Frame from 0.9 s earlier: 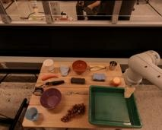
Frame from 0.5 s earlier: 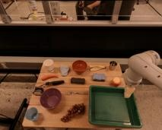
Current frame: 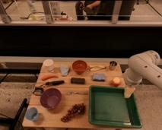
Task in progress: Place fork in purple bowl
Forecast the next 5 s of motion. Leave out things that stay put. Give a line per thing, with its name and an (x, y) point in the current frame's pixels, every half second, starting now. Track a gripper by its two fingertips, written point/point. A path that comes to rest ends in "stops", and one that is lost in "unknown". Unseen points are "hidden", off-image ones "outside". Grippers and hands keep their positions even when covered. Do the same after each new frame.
robot's right gripper: (126, 95)/(121, 76) (126, 95)/(121, 76) (126, 95)/(121, 76) (126, 95)/(121, 76) (123, 101)/(117, 81) (118, 104)/(111, 84) (113, 107)/(105, 87) (109, 111)/(100, 90) (103, 113)/(94, 92) (97, 116)/(89, 94) (93, 114)/(87, 96)

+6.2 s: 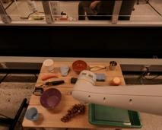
robot's right gripper: (85, 104)/(82, 94) (83, 106)/(78, 87) (80, 102)/(75, 83) (76, 100)/(73, 82) (72, 98)/(69, 81) (71, 99)/(69, 83) (75, 100)/(74, 84) (76, 99)/(75, 84) (75, 99)/(74, 84) (75, 98)/(74, 84) (75, 98)/(74, 85)

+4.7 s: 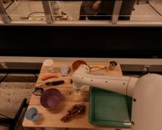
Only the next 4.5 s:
silver fork: (77, 93) (77, 93) (77, 93) (77, 93) (77, 93) (77, 93) (77, 93) (75, 91) (75, 91) (76, 89)
robot's right gripper: (75, 98)/(74, 85) (75, 98)/(75, 86) (76, 97)/(75, 87) (76, 97)/(75, 86) (76, 96)/(75, 87) (76, 96)/(75, 87) (74, 93)/(73, 87) (73, 91)/(73, 89) (74, 90)/(74, 88) (74, 88)/(74, 86)

